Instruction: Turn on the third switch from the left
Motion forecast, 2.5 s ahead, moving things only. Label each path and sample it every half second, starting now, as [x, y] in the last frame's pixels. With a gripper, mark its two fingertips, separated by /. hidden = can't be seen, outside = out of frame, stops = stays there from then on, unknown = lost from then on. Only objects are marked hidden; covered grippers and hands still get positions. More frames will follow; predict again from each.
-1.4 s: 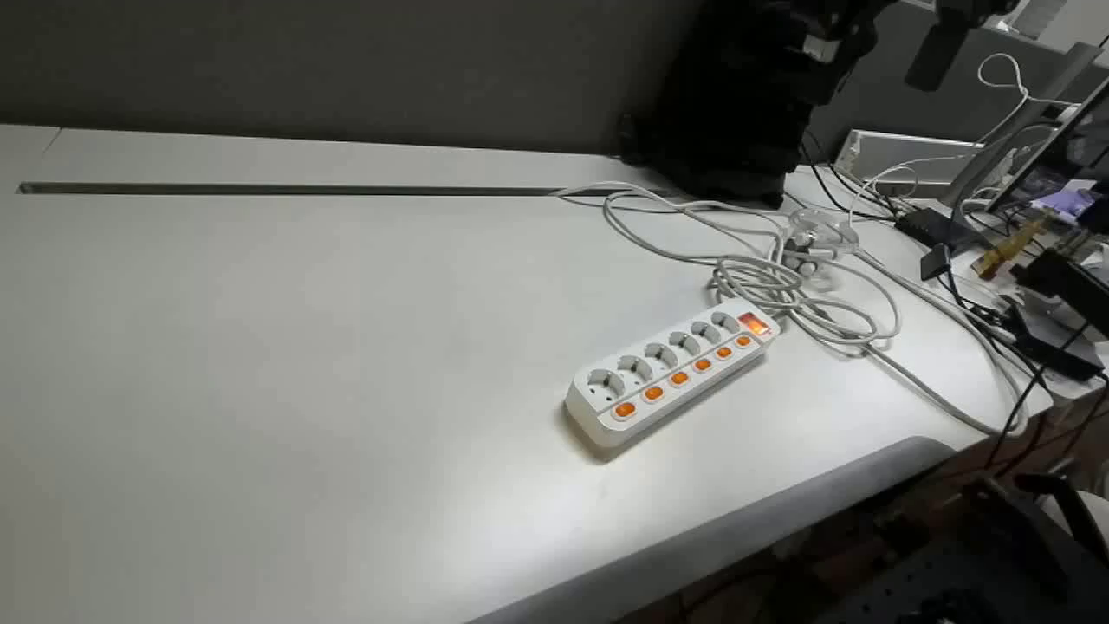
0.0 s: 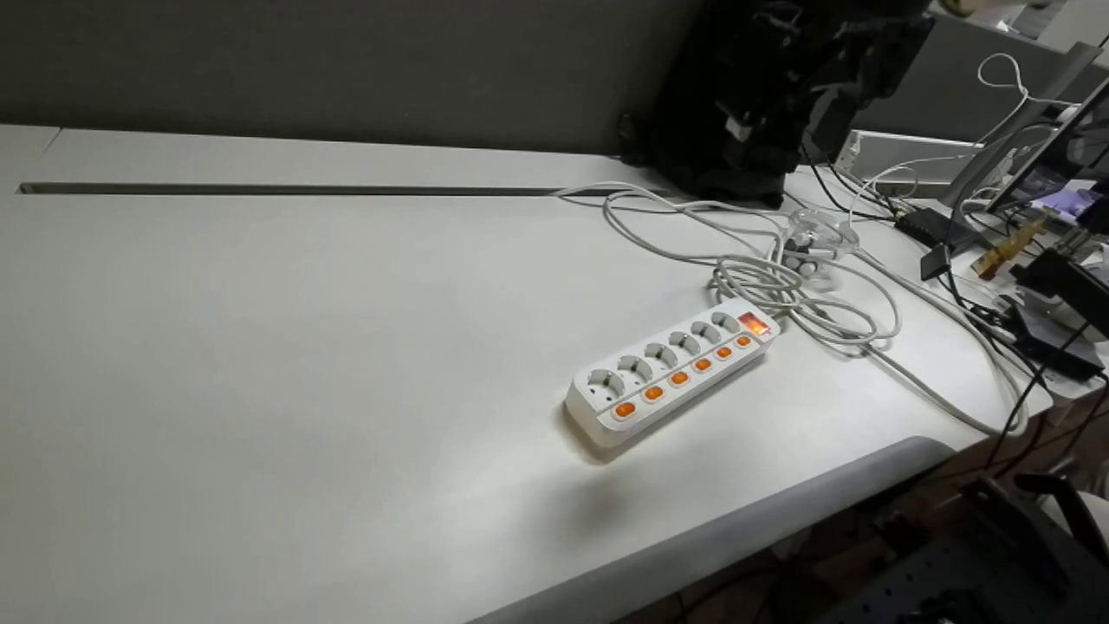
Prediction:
gripper: [806, 158]/[827, 163] [759, 209]/[775, 214] [713, 259]/[724, 264] [675, 309]/[682, 314] [675, 349]/[682, 355] [683, 370]/[690, 375]

